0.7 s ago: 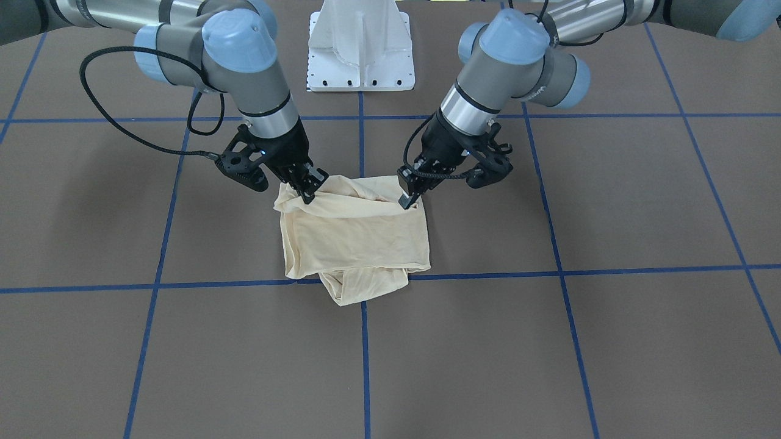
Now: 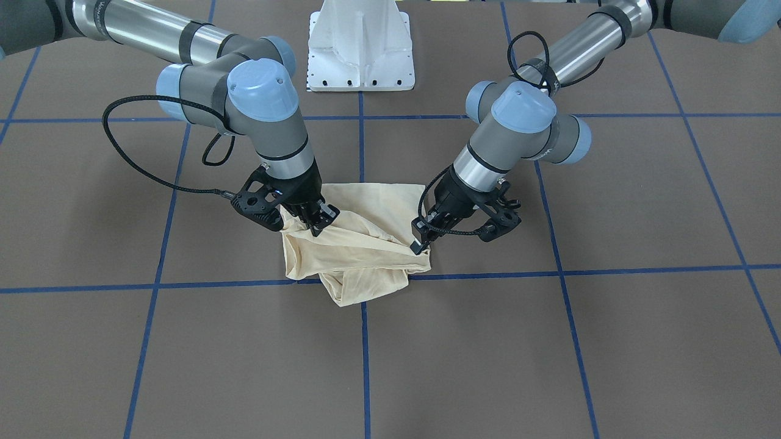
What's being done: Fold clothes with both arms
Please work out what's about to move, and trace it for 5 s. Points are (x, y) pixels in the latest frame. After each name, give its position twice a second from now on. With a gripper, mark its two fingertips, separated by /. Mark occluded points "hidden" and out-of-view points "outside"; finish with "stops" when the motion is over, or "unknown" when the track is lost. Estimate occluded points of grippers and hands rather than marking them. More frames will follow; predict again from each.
robot's left gripper: (415, 252)/(415, 252) (418, 240)/(407, 244) (455, 218)/(425, 224) (482, 218)/(451, 223) (488, 218)/(458, 224) (491, 219)/(462, 225) (493, 220)/(463, 225) (534, 229)/(501, 232) (640, 237)/(599, 232) outside/(735, 238) outside
robot's right gripper: (317, 233)/(315, 233) (315, 255)/(295, 244) (340, 237)/(301, 221) (365, 214)/(324, 207) (370, 241)/(327, 236) (369, 283)/(323, 278) (363, 295)/(316, 291) (315, 285)/(263, 282) (156, 268)/(95, 271) outside outside

